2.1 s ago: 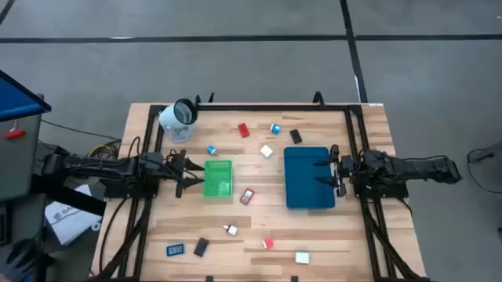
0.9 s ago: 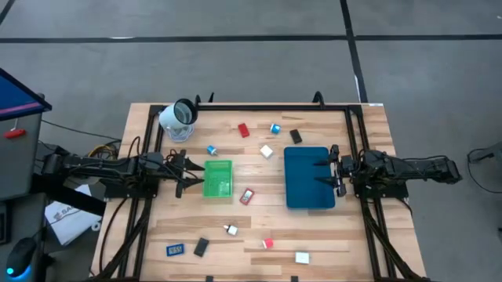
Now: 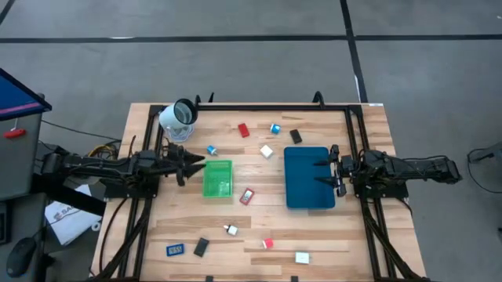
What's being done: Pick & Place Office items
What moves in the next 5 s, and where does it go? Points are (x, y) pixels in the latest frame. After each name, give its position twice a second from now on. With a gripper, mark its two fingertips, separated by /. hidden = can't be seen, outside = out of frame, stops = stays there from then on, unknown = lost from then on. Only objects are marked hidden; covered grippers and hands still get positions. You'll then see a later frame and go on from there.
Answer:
robot's left gripper: (205, 157)/(206, 164) (204, 155)/(202, 156) (207, 165)/(202, 164) (224, 190)/(214, 190) (227, 141)/(221, 154) (196, 189)/(198, 201) (166, 245)/(170, 261) (173, 248)/(178, 266) (173, 239)/(177, 256) (178, 246)/(180, 262) (182, 243)/(183, 253)
robot's right gripper: (314, 177)/(312, 165) (314, 177)/(312, 165) (329, 159)/(325, 148) (347, 136)/(336, 134) (373, 127)/(359, 121) (366, 124)/(352, 116) (373, 120)/(358, 112) (379, 122)/(363, 114) (389, 121)/(371, 112) (391, 126)/(373, 115) (389, 127)/(371, 116)

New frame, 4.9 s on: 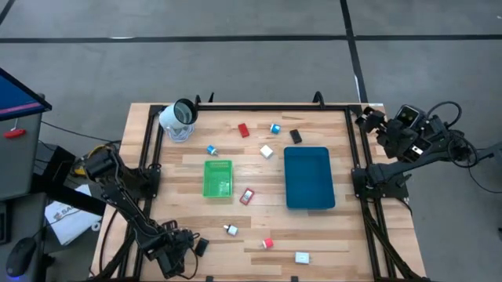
robot's left gripper: (181, 243)/(183, 255) (191, 238)/(193, 246) (221, 191)/(224, 199) (227, 163)/(227, 171) (225, 171)/(225, 179) (225, 170)/(224, 178) (225, 167)/(225, 178) (224, 159)/(226, 170) (204, 194)/(205, 204) (182, 235)/(186, 244) (192, 252)/(199, 259)

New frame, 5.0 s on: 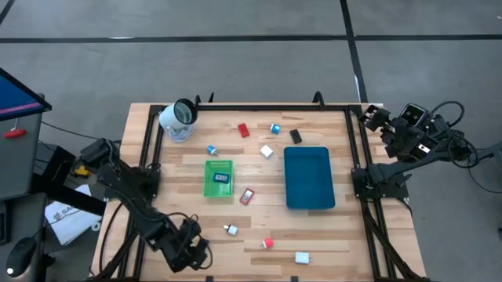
black eraser: (202, 247) hidden hidden hidden hidden hidden hidden hidden hidden hidden (223, 179)
robot's left gripper: (192, 252)/(199, 259) (192, 237)/(203, 245) (195, 238)/(207, 244) (196, 245)/(208, 251) (197, 245)/(204, 248) (207, 220)/(213, 225) (221, 178)/(223, 186) (216, 163)/(216, 171) (220, 173)/(219, 181) (223, 172)/(222, 179) (227, 169)/(227, 179)
robot's right gripper: (397, 125)/(378, 114) (417, 123)/(395, 110) (430, 122)/(407, 108) (430, 122)/(406, 108) (430, 122)/(406, 108) (429, 122)/(406, 108) (429, 123)/(406, 108) (420, 126)/(400, 110) (411, 129)/(391, 113) (407, 130)/(387, 114) (406, 130)/(386, 115)

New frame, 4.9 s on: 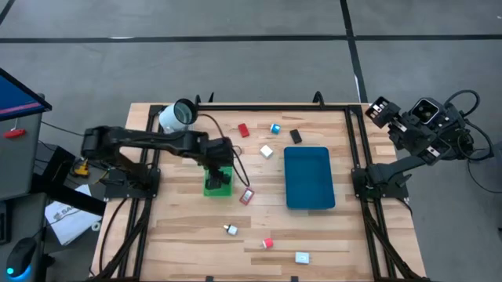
robot's left gripper: (225, 167)/(225, 177) (232, 190)/(231, 199) (258, 199)/(258, 208) (275, 175)/(276, 185) (271, 202)/(273, 212) (274, 195)/(277, 205) (258, 191)/(264, 200) (249, 190)/(257, 197) (247, 192)/(257, 202) stops
robot's right gripper: (406, 130)/(386, 115) (406, 131)/(386, 116) (409, 133)/(388, 118) (411, 135)/(389, 120) (411, 135)/(389, 121) (415, 142)/(391, 129) (418, 143)/(393, 130) (416, 137)/(391, 126) stops

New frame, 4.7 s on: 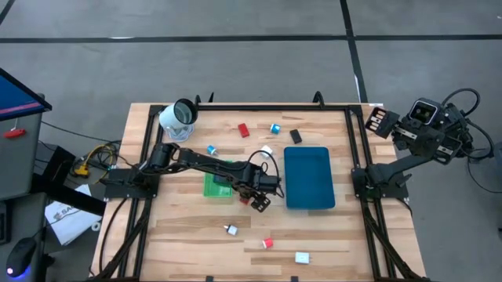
red eraser with white label: (247, 197) (247, 197) (248, 198) (250, 203) (250, 203) (251, 204) hidden hidden hidden hidden (217, 166)
robot's left gripper: (243, 192)/(254, 202) (244, 190)/(255, 201) (245, 192)/(256, 202) (244, 195)/(256, 204) (244, 201)/(255, 210) (247, 204)/(253, 209) (249, 204)/(254, 209) (255, 192)/(261, 196) (231, 160)/(236, 166) (208, 159)/(211, 166) (207, 170)/(209, 177)
robot's right gripper: (416, 137)/(391, 126) (417, 137)/(391, 126) (418, 139)/(393, 128) (419, 140)/(393, 129) (423, 143)/(397, 132) (429, 143)/(402, 132) (431, 143)/(404, 131) (430, 143)/(403, 132) (427, 139)/(402, 126) (420, 131)/(397, 116) (407, 126)/(387, 111)

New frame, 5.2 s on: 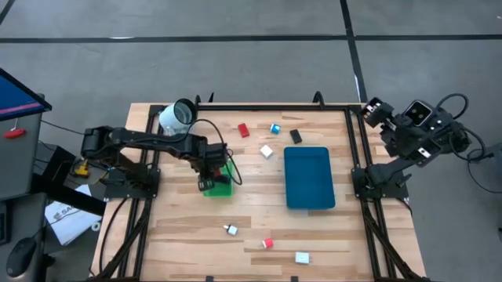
red eraser with white label: (217, 169) (222, 166) (224, 169) (225, 174) (224, 183) (221, 191) stops
robot's left gripper: (209, 169)/(210, 177) (216, 167)/(216, 174) (219, 169)/(219, 176) (219, 174)/(219, 181) (219, 172)/(220, 181) (230, 158)/(231, 167) (240, 133)/(241, 141) (237, 118)/(244, 122) (246, 121)/(255, 121) (238, 131)/(255, 129) (240, 137)/(256, 131)
robot's right gripper: (398, 126)/(379, 111) (391, 127)/(373, 111) (390, 126)/(372, 110) (388, 127)/(371, 112) (387, 127)/(370, 112) (383, 126)/(367, 112) (382, 121)/(367, 107) (378, 122)/(362, 109) (381, 128)/(364, 114) (384, 129)/(366, 117) (412, 126)/(389, 113)

